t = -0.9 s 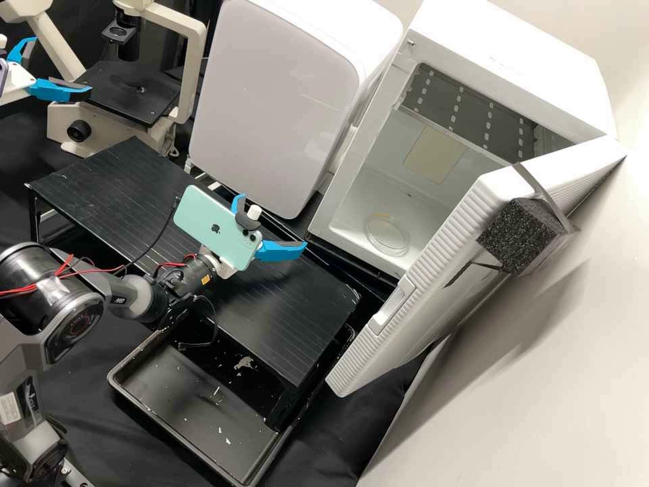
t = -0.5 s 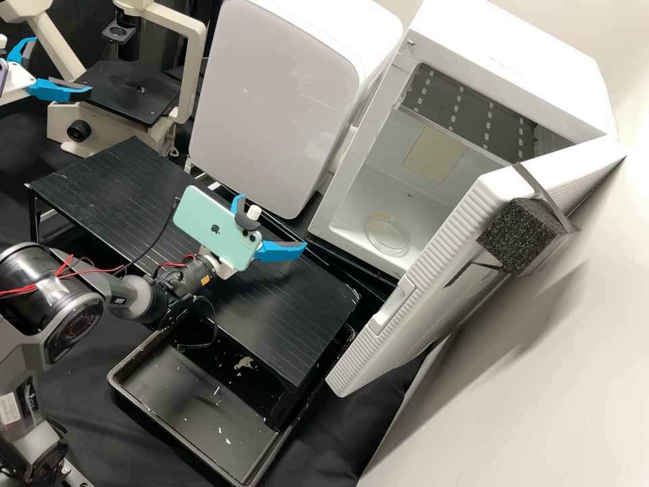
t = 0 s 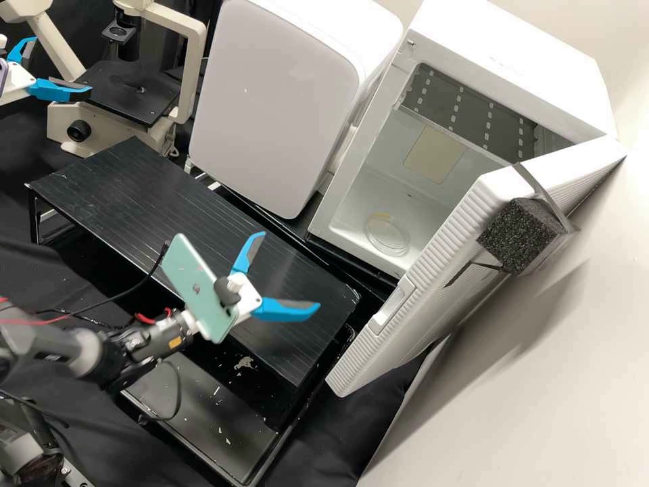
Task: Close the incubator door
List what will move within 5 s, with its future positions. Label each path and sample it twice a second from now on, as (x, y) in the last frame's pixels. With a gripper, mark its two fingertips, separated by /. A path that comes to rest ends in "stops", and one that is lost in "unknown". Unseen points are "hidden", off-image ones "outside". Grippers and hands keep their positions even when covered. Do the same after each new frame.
white ribbed incubator door: (475, 264) (475, 264) (474, 263) (474, 263) (468, 251) (452, 221) (448, 206) (448, 203) (447, 200) (447, 197) (447, 194)
robot's right gripper: (315, 330)/(267, 249) (320, 430)/(303, 315) (347, 439)/(330, 330) (348, 419)/(324, 311) (340, 397)/(309, 290) (304, 308)/(237, 218) (302, 308)/(239, 227) (304, 299)/(241, 231) (311, 289)/(247, 221) (320, 273)/(253, 202) (325, 280)/(260, 207)

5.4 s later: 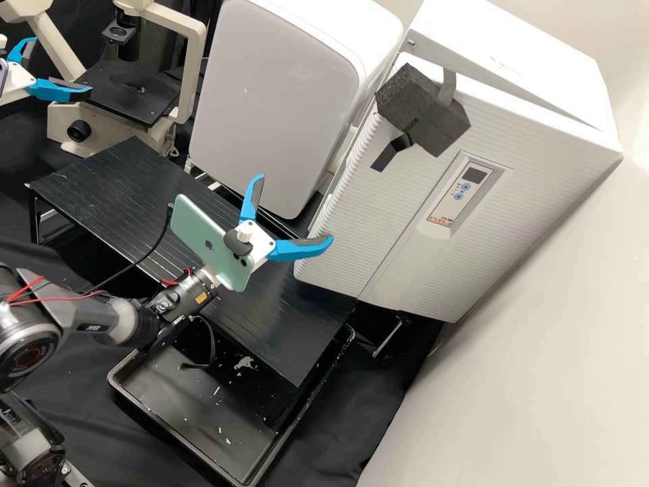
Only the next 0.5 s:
robot's right gripper: (333, 262)/(269, 193) (335, 249)/(270, 186)

